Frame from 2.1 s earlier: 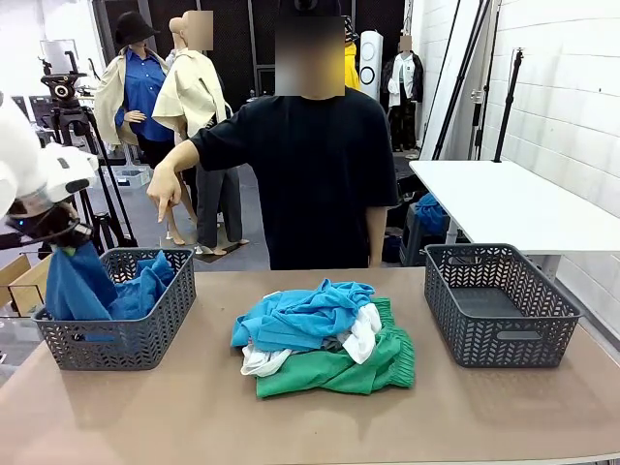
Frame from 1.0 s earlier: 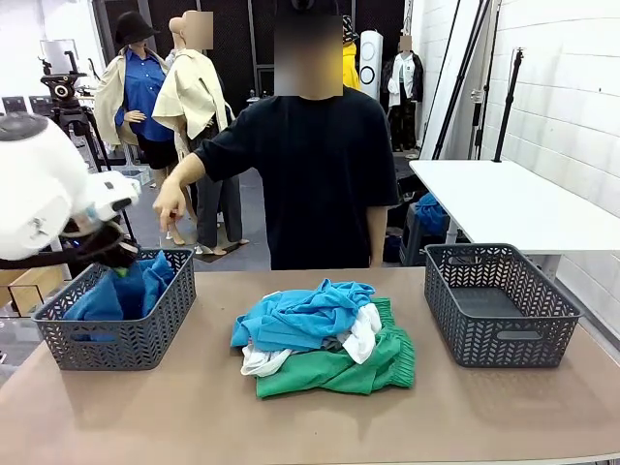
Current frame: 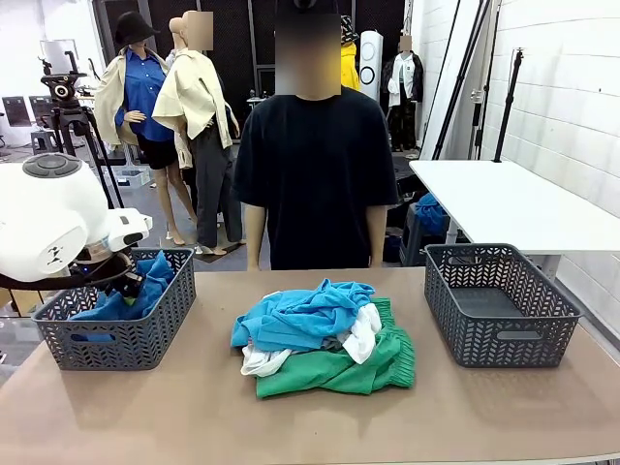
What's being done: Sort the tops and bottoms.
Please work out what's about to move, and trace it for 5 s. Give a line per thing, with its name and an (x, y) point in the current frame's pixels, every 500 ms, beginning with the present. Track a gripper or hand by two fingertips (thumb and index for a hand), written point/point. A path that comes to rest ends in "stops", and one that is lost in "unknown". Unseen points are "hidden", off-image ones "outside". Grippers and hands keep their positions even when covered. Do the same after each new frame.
robot's left gripper: (128, 302)/(111, 298) (134, 291)/(100, 285) (91, 235)/(50, 227) outside outside stops
robot's right gripper: outside outside outside outside outside outside outside/(617, 220) (483, 162)/(448, 171) (397, 223)/(372, 237) (391, 231)/(368, 248) (365, 251)/(343, 269)

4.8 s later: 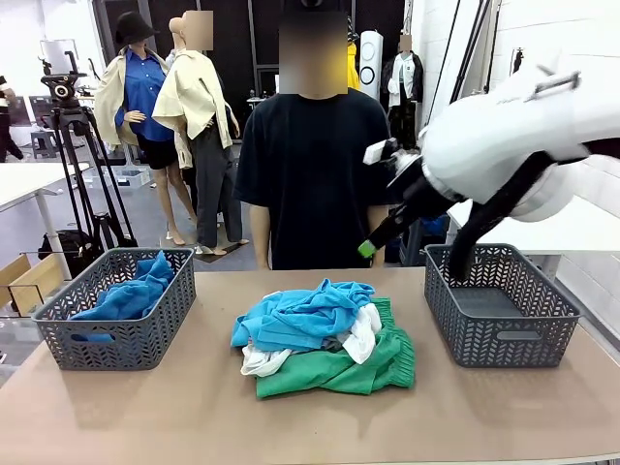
light blue shirt: (302, 316) (302, 316) (302, 316) (302, 317) (302, 316) (302, 314) (309, 293) (325, 226) (327, 176) (319, 144) (319, 145)
robot's right gripper: (388, 232)/(364, 249) (336, 280)/(315, 299) (335, 298)/(318, 318) (338, 302)/(321, 324) (331, 307)/(322, 318) (328, 305)/(327, 307) (334, 231)/(332, 233) (338, 139)/(337, 140) (343, 23)/(341, 25) (333, 7)/(331, 9) (333, 9)/(331, 11)

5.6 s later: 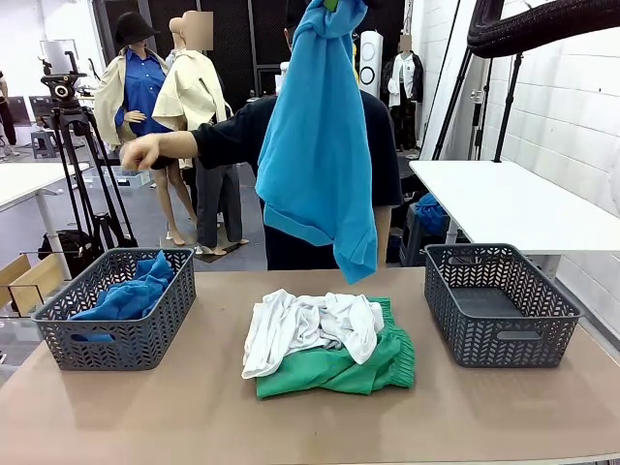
light blue shirt: (320, 145) (327, 139) (323, 145) (325, 142) (323, 143) (311, 151) (247, 148) (185, 164) (147, 198) (126, 222) (120, 235)
human hand on the left: (141, 169)/(126, 167) (155, 210)/(138, 230) (148, 214)/(133, 235) (146, 216)/(131, 237) (145, 217)/(130, 239) (149, 214)/(133, 236) (153, 212)/(137, 233) outside outside outside (163, 206)/(148, 224)
robot's right gripper: (333, 9)/(331, 11) (333, 9)/(331, 11) (333, 9)/(331, 11) (332, 11)/(330, 13) (332, 12)/(330, 14) (321, 25)/(319, 27) (247, 25)/(246, 28) (183, 24)/(181, 26) (142, 60)/(139, 62) (94, 140)/(91, 141) (113, 124)/(109, 125)

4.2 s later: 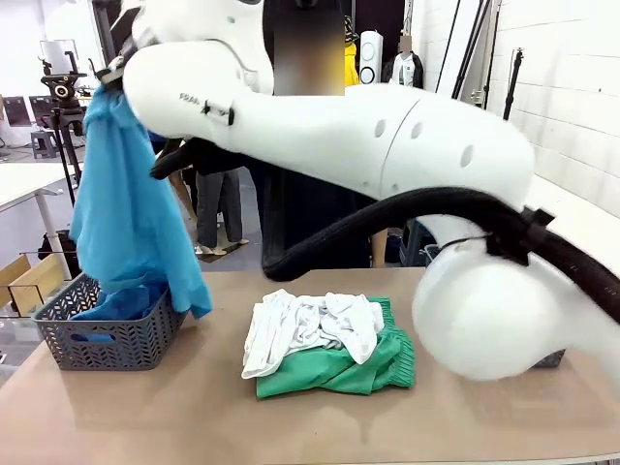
light blue shirt: (132, 211) (123, 230) (121, 232) (130, 202) (125, 175) (71, 181) (80, 223) (98, 255) (116, 287) (124, 301) (124, 299)
human hand on the left: outside (163, 206)/(148, 224) (164, 205)/(149, 223) outside outside (159, 208)/(142, 230) outside outside (153, 210)/(137, 231) (153, 211)/(137, 231) outside
robot's right gripper: (126, 93)/(122, 94) (102, 134)/(98, 136) (115, 119)/(112, 121) (144, 80)/(141, 81) (110, 56)/(106, 57) (56, 37)/(51, 37) (77, 99)/(73, 100) (118, 161)/(114, 162) (119, 251)/(115, 252) (125, 300)/(121, 301) (128, 290)/(124, 291)

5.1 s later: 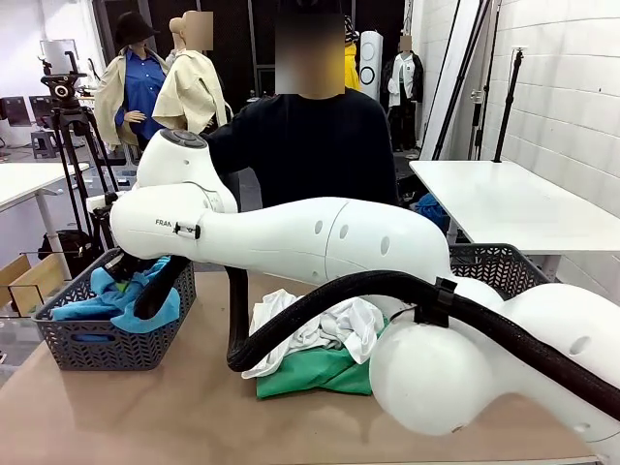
robot's left gripper: outside outside outside outside outside outside outside outside outside (109, 173)/(70, 174) (136, 177)/(97, 178)
robot's right gripper: (130, 284)/(125, 285) (134, 266)/(114, 275) (140, 241)/(102, 258) (166, 173)/(129, 191) (198, 128)/(164, 148) (312, 103)/(275, 124) (429, 75)/(368, 100) (425, 82)/(365, 106) (479, 68)/(416, 91) outside outside

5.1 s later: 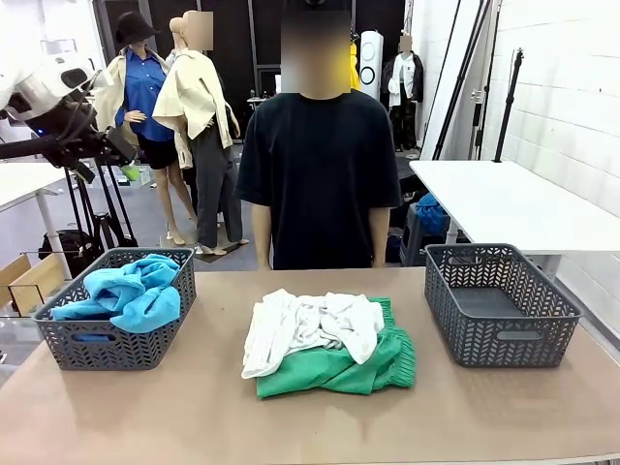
white garment: (309, 329) (309, 329) (309, 329) (309, 329) (309, 329) (309, 329) (309, 329) (309, 329) (309, 330) (309, 326) (301, 302)
robot's left gripper: (133, 177)/(94, 178) (170, 181)/(131, 183) (261, 206)/(224, 204) (301, 265)/(262, 259) (299, 276)/(261, 268) (295, 316)/(257, 304) (302, 334)/(264, 323) (297, 341)/(269, 332) (286, 340)/(275, 337) (284, 324)/(282, 324) (274, 238)/(272, 238)

